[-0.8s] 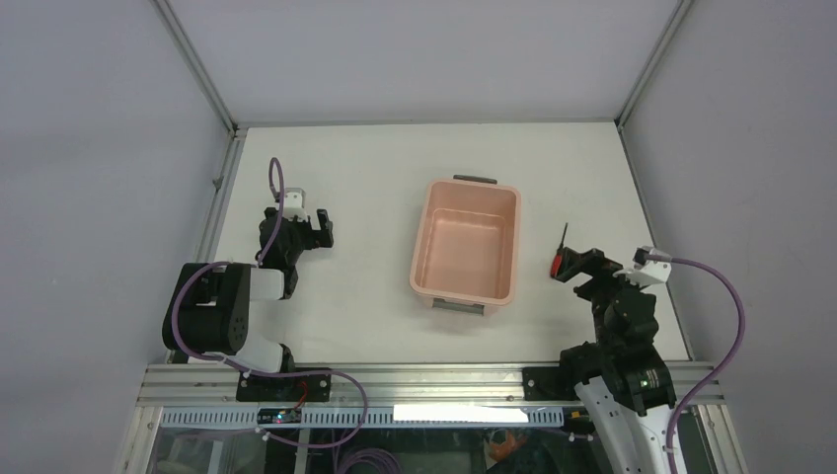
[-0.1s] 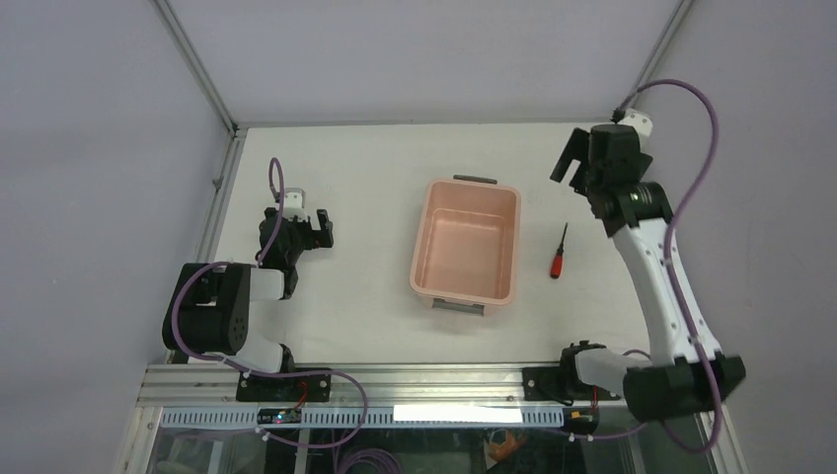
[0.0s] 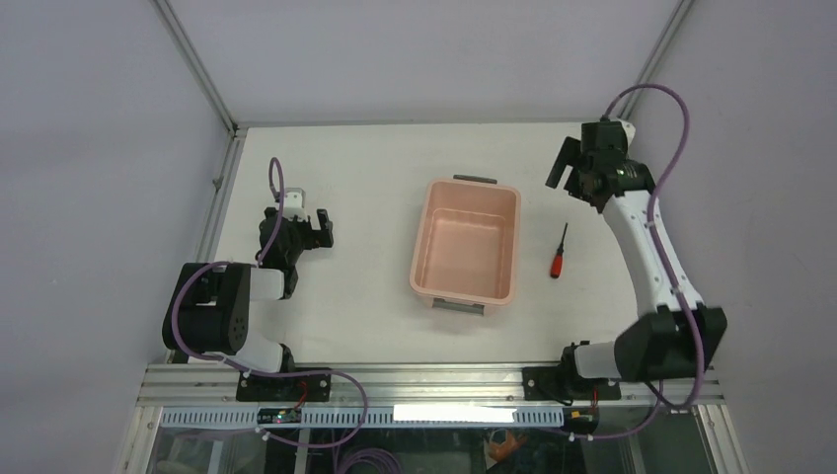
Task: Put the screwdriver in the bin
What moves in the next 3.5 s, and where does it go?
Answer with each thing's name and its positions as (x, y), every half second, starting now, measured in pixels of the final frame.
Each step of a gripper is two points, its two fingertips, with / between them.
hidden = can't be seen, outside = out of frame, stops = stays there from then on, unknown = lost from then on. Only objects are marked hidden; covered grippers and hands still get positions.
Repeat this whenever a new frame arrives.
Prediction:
red-handled screwdriver: (560, 251) (562, 244) (563, 236) (529, 236) (482, 247) (461, 260) (464, 267) (464, 267)
robot's right gripper: (560, 181)/(599, 196) (544, 255)/(565, 263) (561, 247)/(563, 248) (562, 218)/(565, 219) (457, 227)/(460, 227) (461, 275)/(464, 275) (455, 271)/(474, 272) (454, 214)/(494, 217)

